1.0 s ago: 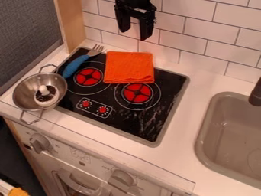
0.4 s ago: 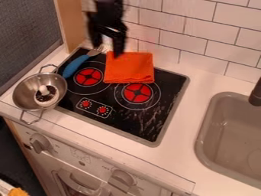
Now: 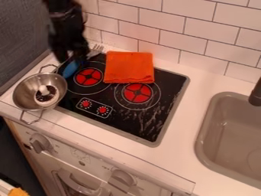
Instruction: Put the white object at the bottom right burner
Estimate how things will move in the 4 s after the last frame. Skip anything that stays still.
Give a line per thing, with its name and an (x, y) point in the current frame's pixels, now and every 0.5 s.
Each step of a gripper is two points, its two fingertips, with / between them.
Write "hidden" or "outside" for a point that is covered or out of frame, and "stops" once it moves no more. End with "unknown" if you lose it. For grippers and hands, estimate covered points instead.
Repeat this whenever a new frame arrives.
white toy mushroom: (46, 96) (46, 96) (46, 96) (46, 96) (64, 86) (86, 80) (107, 96) (124, 109) (130, 113)
steel two-handled pan: (40, 92) (40, 92) (40, 92) (40, 92) (45, 92) (49, 92) stops
black robot gripper: (62, 61)/(81, 63) (38, 79)/(60, 87) (29, 84)/(53, 95) (31, 88)/(47, 97) (53, 82)/(62, 89) (79, 77)/(83, 84) (103, 91)/(106, 99) (123, 104)/(125, 112) (128, 106)/(131, 115)

